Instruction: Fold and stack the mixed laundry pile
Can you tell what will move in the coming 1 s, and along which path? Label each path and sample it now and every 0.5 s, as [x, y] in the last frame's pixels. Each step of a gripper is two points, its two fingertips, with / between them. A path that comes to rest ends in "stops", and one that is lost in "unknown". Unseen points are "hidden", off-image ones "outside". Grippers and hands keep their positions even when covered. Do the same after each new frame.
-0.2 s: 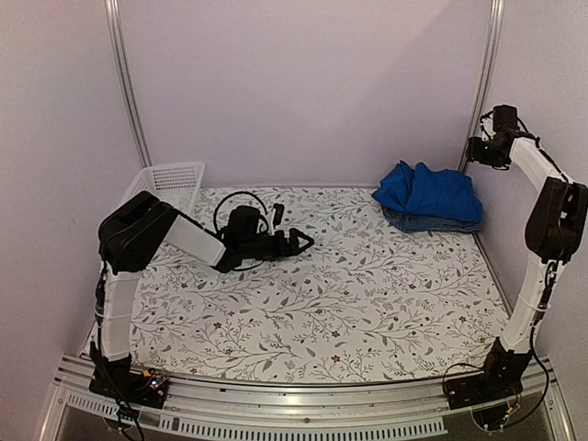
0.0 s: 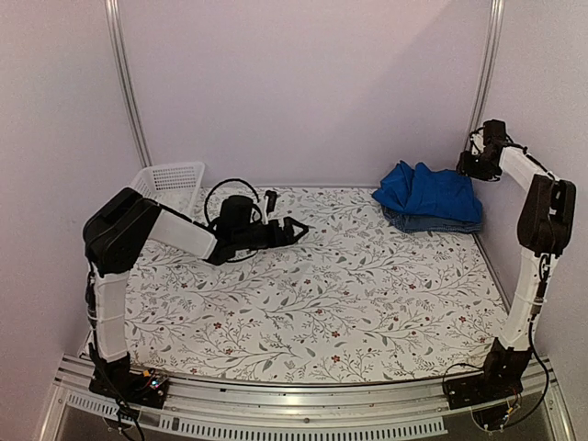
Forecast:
robot's left gripper: [285, 234]/[306, 229] [263, 210]/[286, 204] [231, 187]/[254, 179]
robot's right gripper: [457, 168]/[471, 171] [441, 182]/[458, 188] [434, 177]/[454, 185]

